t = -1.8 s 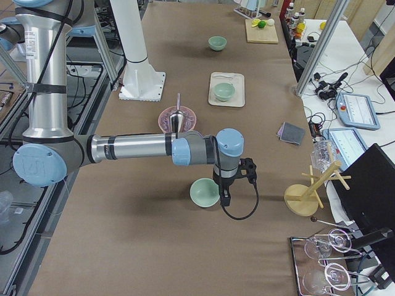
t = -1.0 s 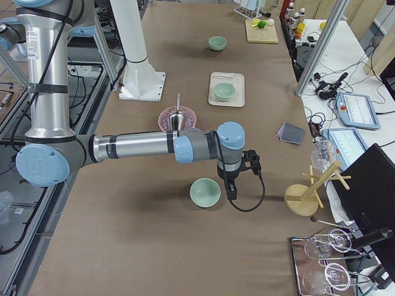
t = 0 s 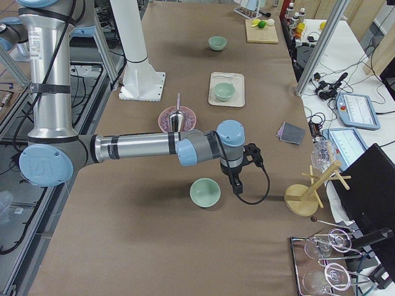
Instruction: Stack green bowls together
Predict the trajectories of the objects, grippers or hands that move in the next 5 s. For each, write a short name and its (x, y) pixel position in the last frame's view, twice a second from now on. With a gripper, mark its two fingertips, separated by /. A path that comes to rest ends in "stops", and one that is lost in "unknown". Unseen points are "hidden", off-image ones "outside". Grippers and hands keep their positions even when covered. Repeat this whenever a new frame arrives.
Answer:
robot's left gripper: outside outside outside/(220, 0) (222, 7)/(220, 11) (221, 18)/(221, 22) (220, 26)/(220, 31) (218, 31)/(217, 36) (217, 34)/(216, 39) (217, 36)/(217, 41) stops
robot's right gripper: (228, 173)/(236, 191) (226, 173)/(234, 192) (225, 168)/(231, 188) (228, 162)/(231, 180) (230, 168)/(232, 185) stops

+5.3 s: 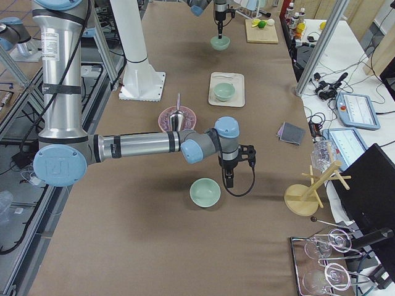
light green bowl: (220, 43) (220, 50) (220, 58) (222, 65) (226, 74) (228, 79) (227, 82) (227, 86) (227, 87) stops
robot's left gripper: (220, 39)/(219, 39) (220, 43)/(220, 44) (216, 52)/(216, 52) (217, 61)/(217, 61) (221, 68)/(221, 69) (222, 76)/(223, 76) (223, 80)/(223, 80) (223, 81)/(223, 81) stops

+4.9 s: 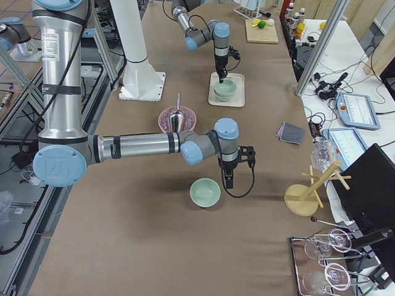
robot's left gripper: (221, 83)/(221, 83) (221, 83)/(221, 83) (220, 83)/(221, 83) (220, 83)/(221, 84) (220, 83)/(220, 84) (220, 83)/(220, 84) (220, 83)/(220, 84) (219, 81)/(222, 85) (218, 74)/(223, 80) (216, 53)/(217, 58) (222, 32)/(221, 37)
robot's right gripper: (228, 170)/(230, 187) (229, 170)/(230, 187) (229, 170)/(230, 187) (229, 170)/(230, 187) (229, 170)/(230, 187) (228, 170)/(230, 187) (228, 170)/(230, 187) (229, 170)/(230, 187) (228, 171)/(230, 188) (225, 174)/(226, 192) (214, 183)/(215, 201)

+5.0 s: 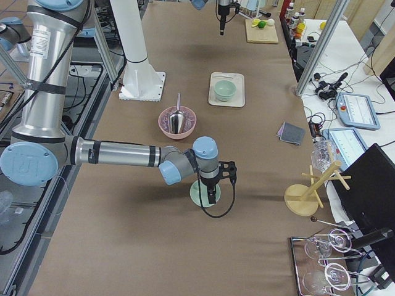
light green bowl: (205, 192) (205, 192) (208, 189) (212, 185) (218, 178) (232, 154) (246, 130) (241, 104) (236, 96) (230, 90) (225, 84)
robot's left gripper: (222, 30)/(221, 36) (224, 21)/(222, 26) (224, 20)/(222, 26) (224, 20)/(222, 26) (226, 17)/(223, 23) (229, 7)/(225, 12) outside/(224, 1) stops
robot's right gripper: (212, 183)/(213, 201) (203, 195)/(203, 214) (202, 201)/(203, 215) (206, 204)/(206, 205) (220, 191)/(220, 191) (236, 171)/(236, 172) (244, 141)/(244, 142) (239, 113)/(239, 113) (232, 99)/(232, 100) (227, 93)/(227, 94) (223, 92)/(223, 92)

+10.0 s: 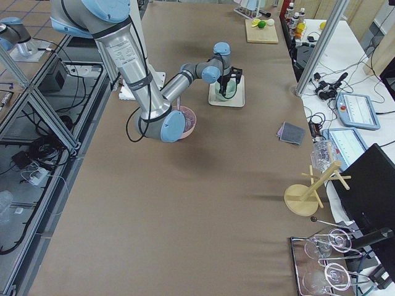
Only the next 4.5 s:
robot's right gripper: (224, 95)/(224, 96) (224, 95)/(224, 95) (227, 92)/(225, 98) (227, 89)/(224, 99) (228, 93)/(226, 104) (233, 110)/(233, 122) (229, 146)/(232, 161) (216, 169)/(219, 188) (202, 177)/(203, 198) (200, 180)/(201, 200)

